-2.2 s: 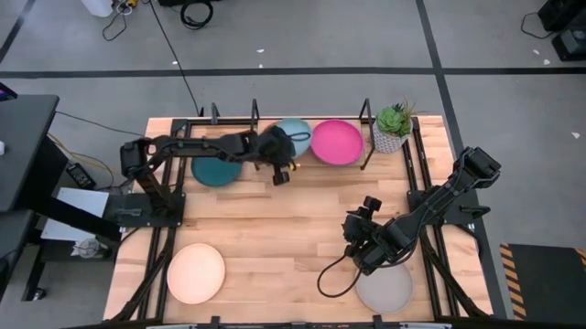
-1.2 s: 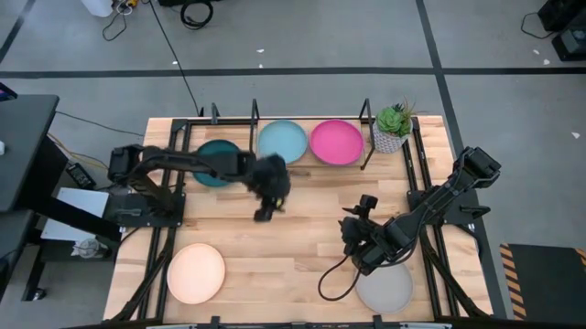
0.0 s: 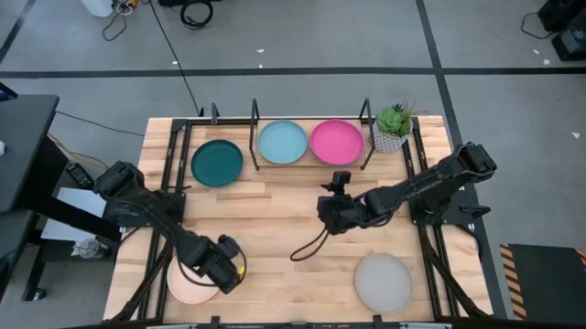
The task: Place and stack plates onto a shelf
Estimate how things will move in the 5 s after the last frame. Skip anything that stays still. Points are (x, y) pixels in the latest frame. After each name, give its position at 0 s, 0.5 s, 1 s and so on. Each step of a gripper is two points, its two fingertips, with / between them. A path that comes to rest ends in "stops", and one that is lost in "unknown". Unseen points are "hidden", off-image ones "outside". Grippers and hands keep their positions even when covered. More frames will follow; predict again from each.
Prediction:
peach plate: (196, 273) (196, 273) (216, 261) (240, 232) (269, 191) (291, 154) (285, 141) stops
robot's left gripper: (220, 266)/(225, 273) (223, 275)/(228, 281) (227, 279)/(227, 280) (245, 264)/(245, 264) (270, 219)/(270, 220) (281, 177)/(281, 178) (279, 163)/(279, 163) (281, 159)/(281, 163) (275, 180)/(275, 186) (249, 206)/(248, 212) (228, 191)/(229, 197)
robot's right gripper: (320, 197)/(322, 186) (312, 195)/(313, 184) (311, 194)/(312, 183) (312, 205)/(313, 193) (324, 226)/(326, 214) (329, 234)/(332, 222) (329, 237)/(332, 224) (329, 235)/(331, 222) (329, 232)/(331, 220) (326, 221)/(328, 210) (323, 220)/(325, 208)

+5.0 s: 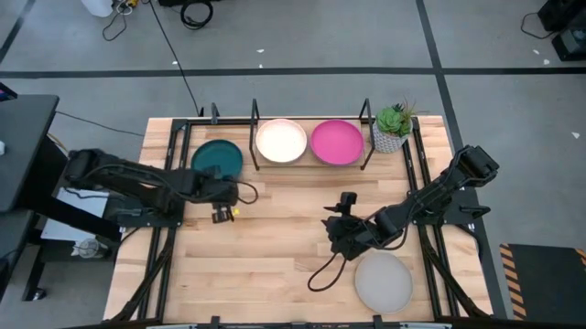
dark teal plate: (216, 163) (216, 163) (216, 163) (216, 163) (214, 163) (215, 153) (249, 150) (276, 176) (287, 206) (295, 218) (299, 218)
robot's left gripper: (228, 191)/(229, 197) (224, 175)/(227, 180) (228, 179)/(231, 183) (225, 182)/(228, 186) (223, 185)/(223, 186) (231, 176)/(231, 176) (250, 156)/(250, 156) (264, 204)/(264, 204) (270, 230)/(270, 230) (275, 241)/(275, 242) (282, 235)/(281, 237)
robot's right gripper: (323, 220)/(325, 208) (321, 221)/(323, 209) (321, 222)/(323, 210) (321, 222)/(323, 210) (320, 222)/(322, 210) (320, 222)/(322, 210) (320, 222)/(322, 210) (319, 219)/(321, 208) (309, 231)/(307, 216) (311, 235)/(308, 222) (317, 231)/(315, 225)

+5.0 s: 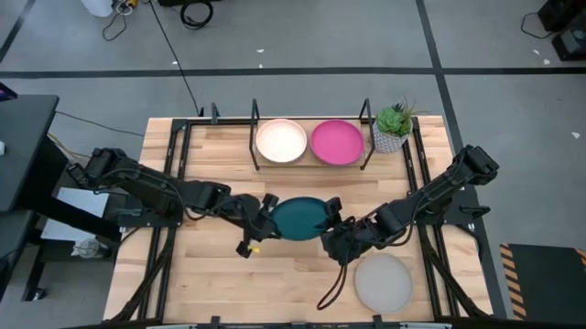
dark teal plate: (299, 218) (321, 185) (338, 153) (337, 143) stops
grey plate: (384, 283) (384, 283) (384, 283) (384, 283) (384, 283) (384, 283) (384, 283) (367, 277) (351, 272) (336, 266) (327, 262)
robot's left gripper: (282, 235)/(281, 237) (264, 215)/(261, 227) (252, 232)/(250, 243) (253, 232)/(251, 244) (254, 230)/(252, 242) (261, 216)/(258, 227) (267, 208)/(265, 220) (266, 222)/(261, 233) (275, 258)/(268, 266) (296, 256)/(290, 262) (304, 248)/(298, 253)
robot's right gripper: (317, 231)/(315, 225) (325, 211)/(324, 208) (333, 173)/(333, 170) (331, 163)/(332, 158) (322, 181)/(324, 168) (350, 242)/(349, 229) (372, 255)/(373, 244) (381, 255)/(382, 250) (371, 250)/(371, 249) (345, 240)/(345, 240) (338, 236)/(338, 235)

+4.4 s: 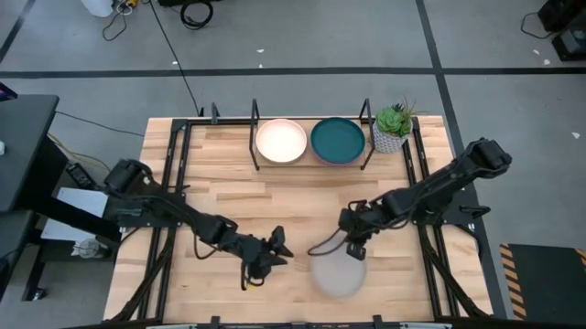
grey plate: (338, 267) (329, 263) (320, 260) (320, 255) (318, 230) (302, 170) (290, 144) (284, 141) stops
robot's left gripper: (293, 256)/(287, 262) (303, 249)/(297, 253) (304, 253)/(298, 257) (300, 259)/(298, 260) (301, 237)/(300, 239) (293, 181)/(293, 183) (289, 158)/(290, 161) (284, 152)/(285, 158) (289, 158)/(291, 168) (280, 147)/(282, 155) (291, 156)/(293, 165)
robot's right gripper: (348, 243)/(348, 242) (338, 237)/(339, 236) (330, 236)/(330, 235) (325, 235)/(326, 233) (332, 211)/(333, 206) (340, 205)/(342, 199) (334, 213)/(336, 206) (334, 218)/(336, 211) stops

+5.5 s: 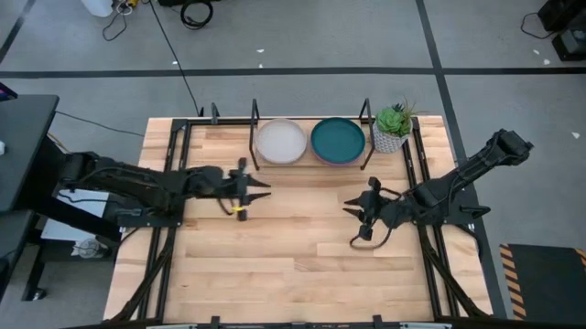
robot's left gripper: (272, 187)/(272, 194) (250, 193)/(250, 195) (241, 190)/(241, 191) (239, 191)/(239, 191) stops
robot's right gripper: (344, 209)/(345, 204) (347, 200)/(348, 196) (353, 199)/(353, 195) (356, 198)/(357, 194) (360, 211)/(359, 209) (363, 206)/(363, 206) stops

